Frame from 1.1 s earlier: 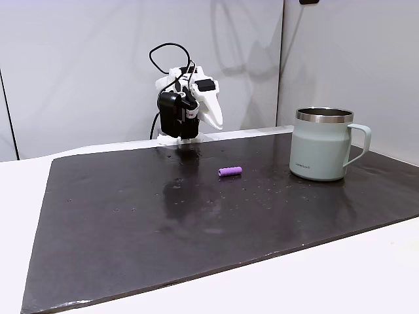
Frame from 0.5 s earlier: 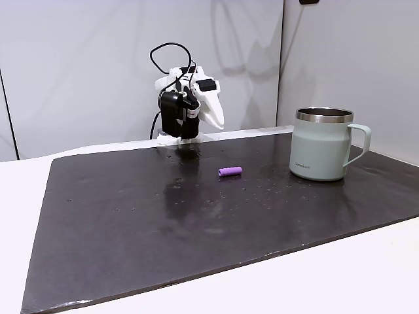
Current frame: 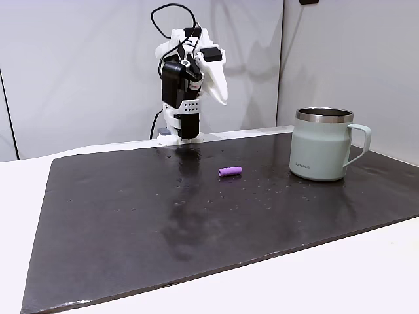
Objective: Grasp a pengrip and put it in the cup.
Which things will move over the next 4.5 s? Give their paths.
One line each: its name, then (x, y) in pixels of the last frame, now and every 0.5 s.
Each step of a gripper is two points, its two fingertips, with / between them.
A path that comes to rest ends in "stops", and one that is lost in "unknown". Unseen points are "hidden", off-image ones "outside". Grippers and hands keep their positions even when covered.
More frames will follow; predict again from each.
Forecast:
purple pen grip: (230, 171) (230, 171) (230, 171) (230, 171) (230, 171) (232, 158) (241, 122) (256, 77) (295, 75) (319, 83)
white robot gripper: (226, 101)/(225, 105) (228, 120)/(224, 119) (230, 138)/(223, 134) (229, 163)/(222, 155) (228, 176)/(223, 168) (232, 162)/(229, 157) (242, 125)/(238, 121) (256, 78)/(252, 76) (298, 75)/(291, 75) (323, 83)/(314, 83)

